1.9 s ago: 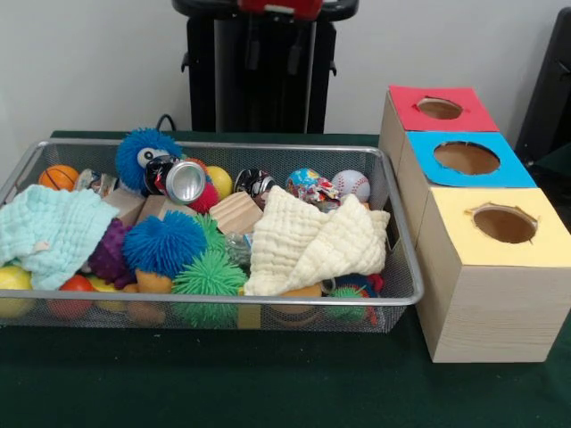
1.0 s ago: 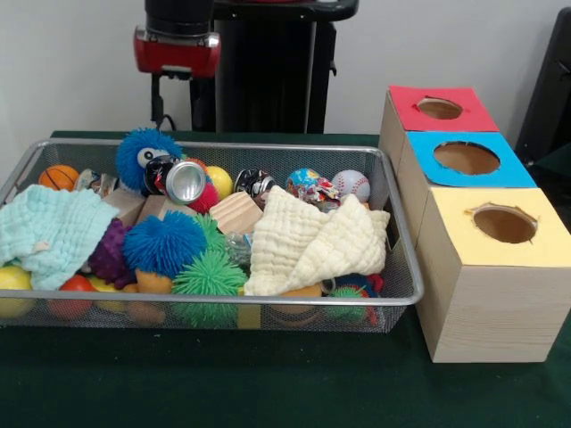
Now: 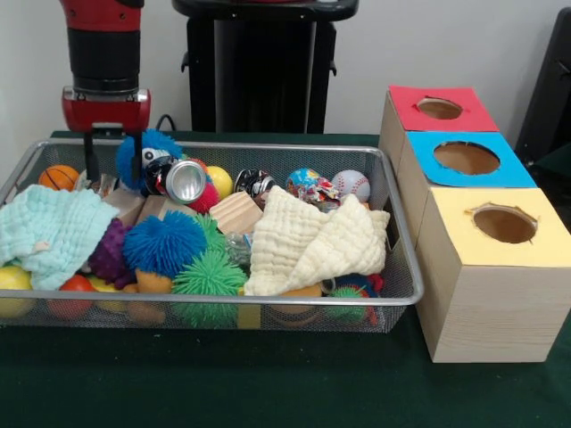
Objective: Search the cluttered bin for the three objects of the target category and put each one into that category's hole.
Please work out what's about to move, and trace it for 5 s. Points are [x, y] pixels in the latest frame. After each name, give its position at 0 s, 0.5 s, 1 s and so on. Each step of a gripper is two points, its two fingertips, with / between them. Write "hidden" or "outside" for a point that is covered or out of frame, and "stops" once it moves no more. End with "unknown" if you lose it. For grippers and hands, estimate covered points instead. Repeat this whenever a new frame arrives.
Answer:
mint green cloth: [53, 234] [53, 235] [48, 235] [39, 237] [38, 239] [56, 253] [58, 257] [54, 256] [45, 254] [35, 253] [28, 253]
gripper: [128, 180]/[96, 181] [116, 209]/[83, 211] [98, 225]/[64, 227] [72, 231]/[37, 232] [63, 226]/[27, 226] [91, 236]/[55, 234] [124, 270]/[91, 271] [111, 275]/[80, 275] [87, 263]/[56, 263] [79, 269]/[48, 269] [52, 270]/[52, 270]

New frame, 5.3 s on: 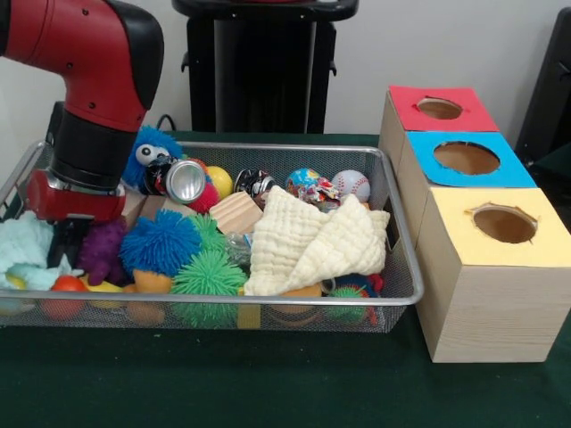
mint green cloth: [29, 253] [38, 247] [73, 223] [120, 193] [188, 173] [235, 167] [257, 174] [259, 196] [256, 202] stops
gripper: [56, 270]/[56, 270] [76, 227]/[76, 227] [126, 164]/[126, 164] [208, 131]/[208, 131] [289, 111]/[289, 111] [344, 103]/[344, 103] [357, 104]/[357, 104] [380, 100]/[350, 106] [366, 102]/[336, 108] [272, 117]/[240, 120] [153, 144]/[118, 145]

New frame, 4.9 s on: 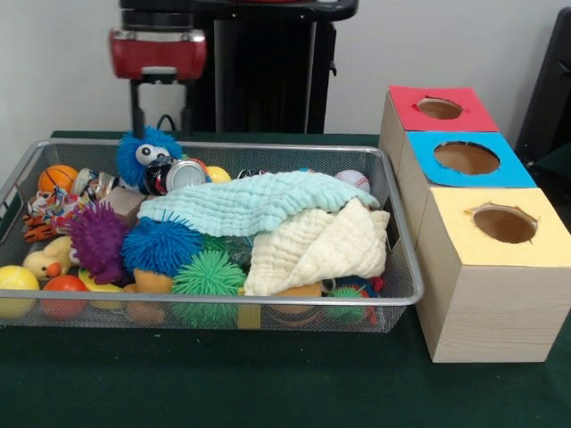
gripper: [172, 138]/[137, 139] [91, 172]/[56, 174] [68, 191]/[31, 195] [63, 216]/[24, 221] [73, 264]/[36, 271] [75, 284]/[38, 291] [74, 284]/[38, 291] [76, 280]/[41, 288] [75, 277]/[41, 285] [72, 284]/[39, 292] [71, 279]/[38, 288]

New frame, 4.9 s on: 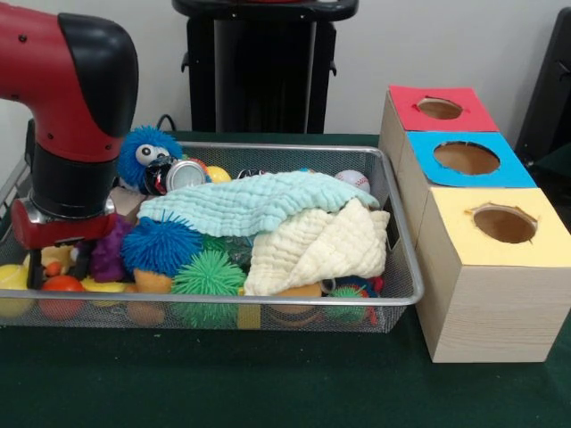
yellow plush duck: [54, 258] [57, 248] [44, 243] [41, 251] [40, 251] [40, 251] [42, 250] [46, 249] [42, 249] [47, 239] [47, 244]
purple spiky toy: [108, 245] [107, 240] [91, 228] [94, 239] [93, 240] [93, 240] [95, 240] [98, 240] [95, 241] stops
yellow ball: [12, 291] [17, 274] [22, 256] [12, 292] stops
gripper: [71, 282]/[38, 290] [72, 257]/[41, 265] [56, 224]/[24, 232] [34, 225]/[0, 230] [35, 239]/[0, 243] [36, 239]/[1, 243] [48, 237]/[16, 243] [59, 231]/[27, 237] [53, 240]/[20, 245] [55, 258]/[24, 264] [53, 266]/[21, 273]

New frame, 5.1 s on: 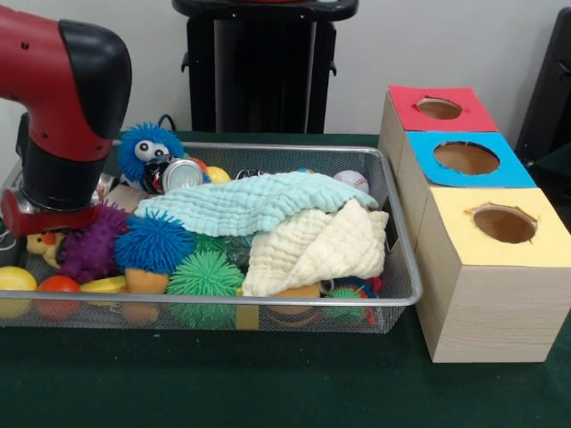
yellow plush duck: [46, 245] [47, 242] [46, 228] [46, 222] [46, 221] [47, 220] [49, 215] [56, 199] [59, 187] [63, 191] [61, 206]
purple spiky toy: [93, 243] [93, 243] [91, 240] [90, 239] [90, 239] [90, 239] [88, 239] [81, 240] [73, 240] stops
gripper: [52, 265]/[21, 273] [51, 262]/[19, 269] [50, 242]/[19, 249] [54, 237]/[23, 244] [53, 237]/[28, 243] [43, 241]/[43, 241] [43, 239]/[43, 239] [54, 208]/[54, 208] [55, 194]/[55, 194] [71, 195]/[71, 195] [97, 183]/[97, 183]

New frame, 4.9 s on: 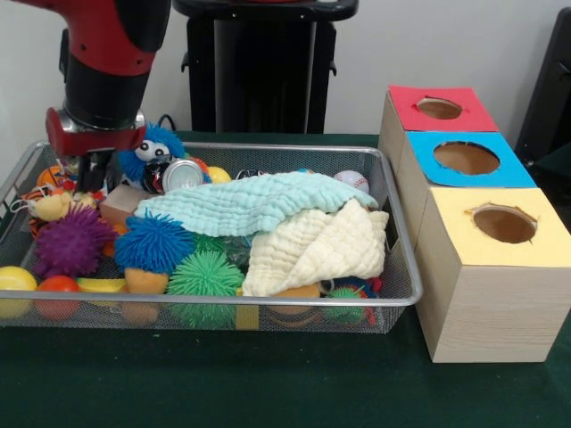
gripper: [84, 193]/[84, 193] [109, 167]/[109, 167] [133, 167]/[133, 167] [153, 177]/[153, 177] [119, 181]/[119, 181] [77, 180]/[77, 180] [78, 179]/[59, 182] [76, 178]/[46, 181] [79, 191]/[49, 194] [79, 202]/[49, 205] [81, 219]/[51, 224]

